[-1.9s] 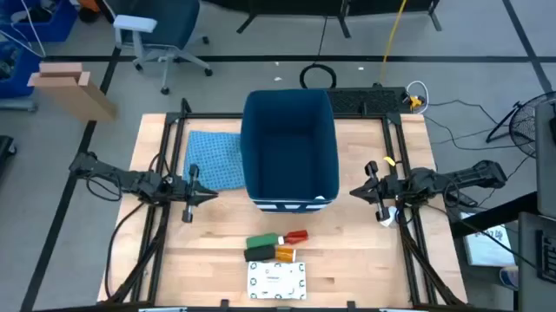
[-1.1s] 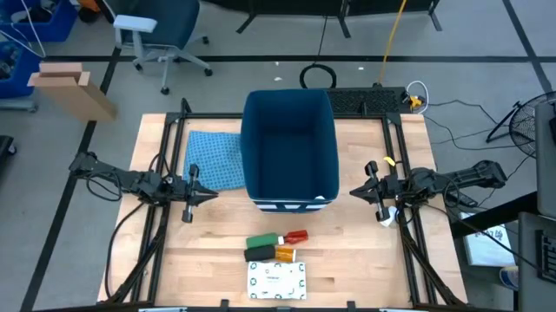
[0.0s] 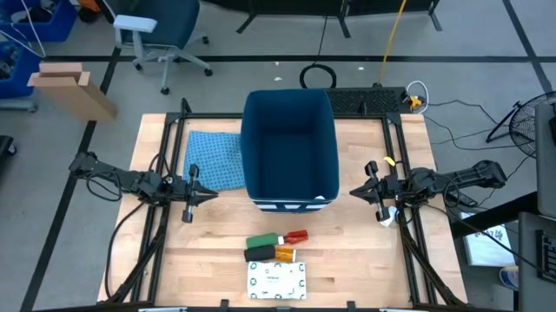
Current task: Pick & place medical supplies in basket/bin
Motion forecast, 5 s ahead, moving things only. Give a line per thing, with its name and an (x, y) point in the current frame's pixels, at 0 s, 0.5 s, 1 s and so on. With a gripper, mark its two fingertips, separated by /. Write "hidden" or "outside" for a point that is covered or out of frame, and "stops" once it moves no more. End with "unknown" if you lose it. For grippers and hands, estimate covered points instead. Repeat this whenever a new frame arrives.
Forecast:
robot's right gripper: (348, 195)/(348, 195) (348, 195)/(348, 195) (348, 195)/(348, 195) (353, 189)/(353, 189) (357, 188)/(357, 188) (357, 169)/(358, 164) (384, 198)/(382, 184) (391, 216)/(384, 202) (392, 224)/(385, 210) (392, 228)/(388, 214) (387, 222)/(385, 212)

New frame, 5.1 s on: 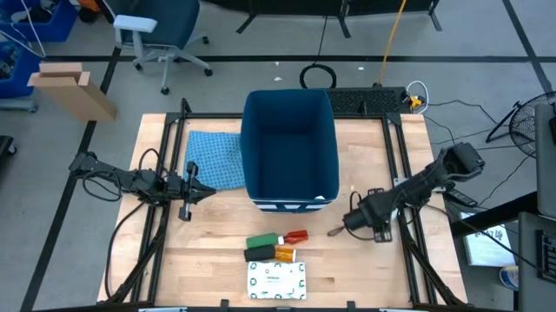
robot's right gripper: (383, 220)/(382, 210) (364, 209)/(364, 199) (394, 207)/(394, 205) (397, 215)/(397, 215) (389, 220)/(389, 220) (388, 211)/(388, 211) (394, 198)/(394, 198) (392, 198)/(382, 190) (397, 203)/(388, 195) (389, 203)/(384, 191) (382, 204)/(384, 190)

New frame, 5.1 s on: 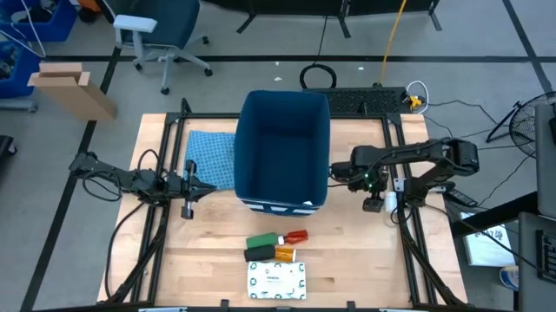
blue fabric bin: (282, 153) (282, 153) (282, 153) (282, 153) (282, 153) (283, 153) (287, 153) (291, 154) stops
robot's left gripper: (216, 188)/(216, 190) (215, 186)/(215, 188) (218, 178)/(218, 180) (223, 183)/(223, 184) (232, 180)/(232, 180) (246, 176)/(246, 177) (246, 165)/(246, 165) (259, 165)/(259, 165) (260, 164)/(260, 164) (248, 173)/(248, 173) (249, 211)/(249, 211)
robot's right gripper: (382, 205)/(385, 191) (374, 199)/(375, 196) (347, 201)/(347, 201) (354, 204)/(354, 204) (353, 204)/(353, 204) (349, 197)/(349, 197) (338, 182)/(338, 182) (322, 182)/(322, 182) (322, 186)/(322, 186) (339, 189)/(339, 189) (349, 198)/(349, 198)

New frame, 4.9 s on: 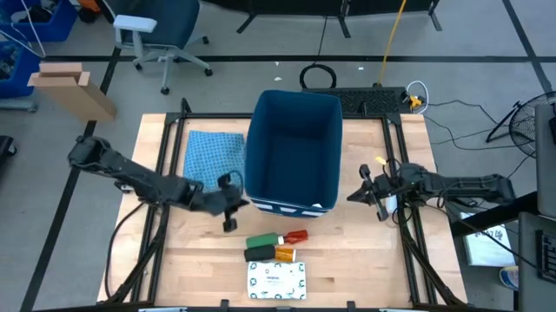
green bottle: (261, 241) (261, 241) (261, 241) (263, 241) (264, 241) (261, 240) (241, 226) (221, 183) (244, 144) (308, 139) (312, 167)
robot's left gripper: (249, 203)/(249, 203) (251, 233)/(251, 234) (256, 235)/(255, 244) (256, 233)/(255, 246) (257, 234)/(256, 246) (258, 238)/(257, 241) (235, 219)/(234, 222) (216, 185)/(216, 188) (243, 139)/(244, 142) (298, 138)/(298, 141) (301, 166)/(301, 168)

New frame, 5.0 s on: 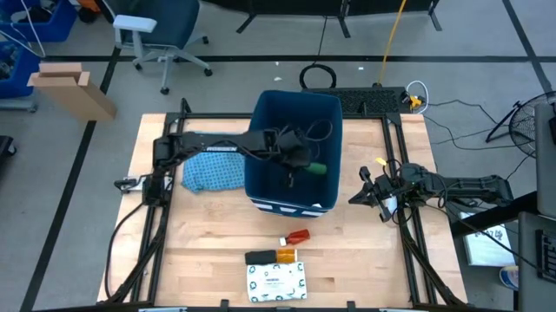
green bottle: (312, 167) (313, 173) (306, 171) (299, 169) stops
robot's left gripper: (301, 166)/(301, 168) (302, 167)/(301, 174) (290, 136)/(289, 156) (263, 215)/(260, 222) (256, 245)/(255, 247) (252, 242)/(251, 253) (256, 245)/(252, 265) (259, 247)/(254, 262) (252, 247)/(252, 248) (254, 246)/(251, 256) (257, 241)/(254, 260)

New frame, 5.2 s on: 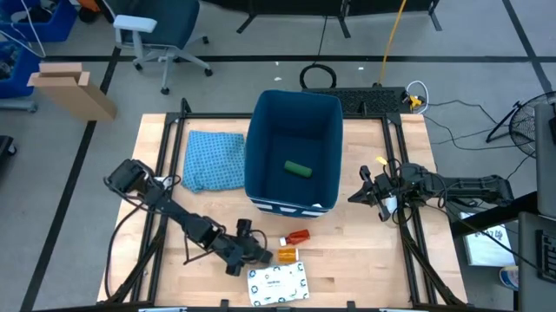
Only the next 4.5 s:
black bottle: (258, 254) (256, 250) (229, 216) (229, 185) (236, 155) (301, 157) (302, 173) hidden hidden hidden
robot's left gripper: (258, 242)/(254, 257) (255, 246)/(253, 251) (233, 212)/(231, 217) (217, 191)/(216, 196) (239, 152)/(240, 158) (299, 158)/(299, 162) (298, 172)/(297, 176) (301, 151)/(298, 170) (254, 161)/(252, 170) (236, 189)/(236, 190)

